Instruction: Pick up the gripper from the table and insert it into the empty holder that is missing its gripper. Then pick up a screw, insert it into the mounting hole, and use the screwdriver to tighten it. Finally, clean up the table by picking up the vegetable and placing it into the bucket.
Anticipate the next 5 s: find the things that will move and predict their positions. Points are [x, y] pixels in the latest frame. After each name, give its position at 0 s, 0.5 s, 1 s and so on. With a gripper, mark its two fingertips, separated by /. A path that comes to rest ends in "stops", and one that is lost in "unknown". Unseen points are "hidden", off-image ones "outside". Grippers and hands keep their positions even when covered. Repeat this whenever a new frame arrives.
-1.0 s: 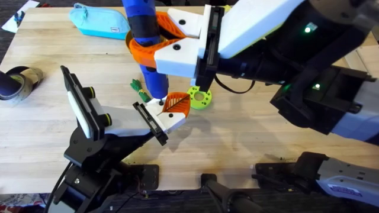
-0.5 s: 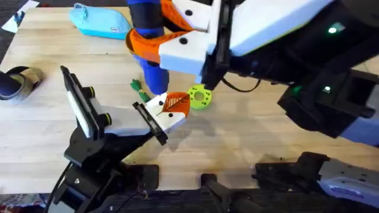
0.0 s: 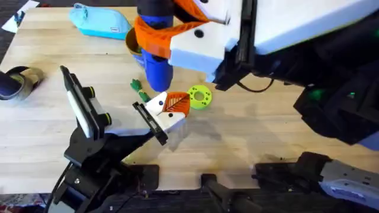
blue electric screwdriver: [157, 18] [157, 19] [151, 30] [149, 34] [148, 37] [147, 38] [146, 38] [145, 36] [144, 31] [155, 15] [214, 34]
right gripper: [136, 26]/[146, 4] [136, 27]/[146, 5] [132, 39]/[140, 19] [131, 42]/[139, 24] [130, 44]/[137, 27] [129, 46]/[136, 28] [129, 46]/[136, 29] [128, 44]/[135, 26] [126, 39]/[135, 20] [138, 18]/[147, 4] [203, 30]/[209, 23]

